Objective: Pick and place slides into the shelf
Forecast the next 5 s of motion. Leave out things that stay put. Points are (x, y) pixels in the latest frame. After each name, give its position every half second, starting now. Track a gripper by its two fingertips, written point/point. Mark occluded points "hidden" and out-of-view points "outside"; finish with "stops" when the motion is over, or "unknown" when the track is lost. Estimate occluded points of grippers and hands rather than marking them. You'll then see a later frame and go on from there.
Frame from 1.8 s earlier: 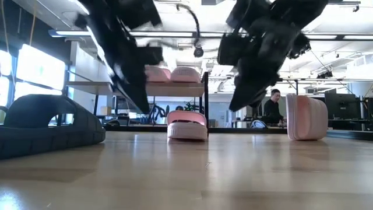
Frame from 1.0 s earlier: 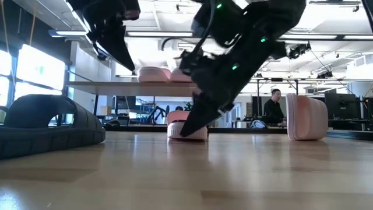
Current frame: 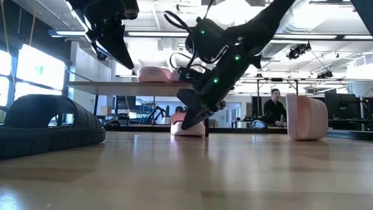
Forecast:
pink slide sandal: (307, 117) (307, 117) (307, 117) (307, 117) (307, 117) (307, 117) (305, 117) (312, 118) (306, 96) (282, 31) (253, 9)
robot's left gripper: (133, 69)/(133, 69) (134, 68)/(134, 68) (134, 68)/(134, 68) (141, 63)/(141, 63) (145, 60)/(145, 60) (145, 60)/(145, 60) (145, 60)/(145, 60) (145, 60)/(145, 60) (154, 51)/(154, 51) (184, 8)/(184, 8) outside
robot's right gripper: (183, 128)/(183, 128) (183, 129)/(183, 129) (173, 98)/(173, 98) (262, 41)/(262, 41) (333, 64)/(334, 67) (323, 95)/(333, 101) (312, 100)/(322, 105) (299, 99)/(305, 106) (288, 92)/(288, 92) (267, 3)/(267, 3) outside

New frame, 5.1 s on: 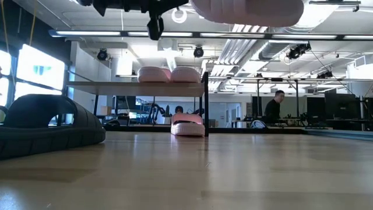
pink slide sandal: (247, 8) (247, 8) (242, 7) (238, 7) (237, 6) (236, 3) hidden hidden hidden hidden hidden
robot's left gripper: outside (189, 6)/outside (188, 17)/outside (189, 16)/outside (191, 7)/(191, 5) (191, 6)/(191, 3) outside outside outside outside outside

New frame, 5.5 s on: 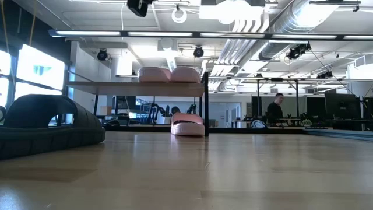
pink slide sandal: hidden hidden hidden (200, 1) (207, 12) (192, 56) (169, 92) (155, 109) (149, 114) (146, 116) (143, 117)
robot's left gripper: outside outside outside (167, 7)/outside outside outside outside outside outside (67, 65)/(76, 63) (77, 105)/(92, 102)
robot's right gripper: outside outside outside outside outside (235, 39)/(234, 38) (192, 95)/(192, 93) (169, 107)/(169, 105) (164, 120)/(165, 117) (157, 124)/(159, 121) (155, 126)/(157, 123)

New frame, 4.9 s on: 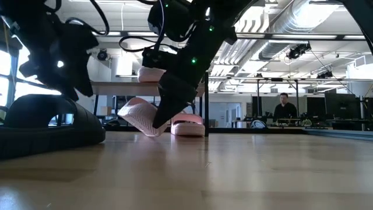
pink slide sandal: (144, 117) (139, 120) (135, 123) (133, 124) (133, 124) (133, 124) (141, 124) (144, 124) (146, 124) stops
robot's left gripper: (79, 100)/(94, 98) (91, 107)/(111, 98) (113, 116)/(126, 108) (116, 116)/(124, 112) (95, 120)/(98, 119) (95, 127)/(95, 127) (118, 135)/(118, 135) (124, 131)/(124, 130) (120, 133)/(120, 133) (127, 129)/(128, 129) (130, 128)/(130, 128)
robot's right gripper: (156, 126)/(158, 123) (155, 125)/(157, 123) (154, 126)/(157, 124) (154, 122)/(156, 121) (175, 110)/(176, 111) (176, 126)/(176, 126) (172, 128)/(172, 128) (168, 134)/(168, 134) (183, 136)/(183, 136) (168, 132)/(168, 132) (168, 132)/(168, 132)

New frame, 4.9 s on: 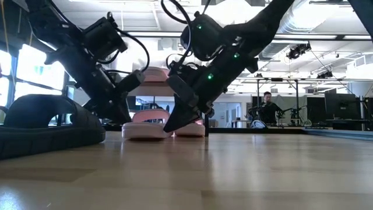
robot's left gripper: (133, 126)/(133, 126) (129, 125)/(129, 125) (116, 119)/(116, 119) (104, 115)/(104, 115) (94, 91)/(94, 91) (91, 92)/(91, 92) (91, 92)/(91, 92) (91, 92)/(91, 92) (78, 50)/(78, 50) (33, 52)/(33, 52) (32, 81)/(26, 82)
robot's right gripper: (166, 130)/(166, 130) (183, 127)/(183, 127) (158, 90)/(158, 90) (137, 126)/(137, 126) (141, 134)/(141, 134) (146, 131)/(146, 131) (150, 131)/(150, 131) (148, 132)/(148, 132) (137, 122)/(137, 122) (132, 94)/(132, 94) (133, 94)/(133, 94)

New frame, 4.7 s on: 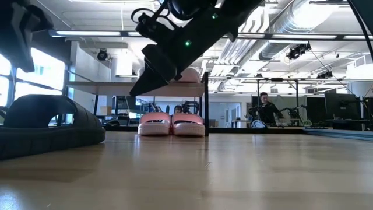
black slide sandal: (47, 127) (47, 127) (47, 127) (46, 120) (65, 98) (85, 92) (95, 114) (102, 123) (105, 123) (109, 124) (110, 124)
robot's left gripper: (31, 73)/(31, 73) (44, 79)/(31, 82) (52, 94)/(34, 105) (55, 103)/(52, 108) (69, 67)/(69, 68) (94, 81)/(94, 81) (97, 103)/(97, 104) (112, 112)/(112, 112) (119, 114)/(119, 114) (112, 110)/(111, 116) (110, 106)/(107, 118)
robot's right gripper: (133, 94)/(133, 94) (133, 95)/(133, 95) (134, 96)/(134, 96) (134, 96)/(134, 96) (143, 83)/(143, 83) (178, 47)/(178, 47) (193, 56)/(193, 56) (199, 64)/(199, 64) (201, 68)/(201, 68) (200, 71)/(200, 71) (199, 71)/(199, 71)

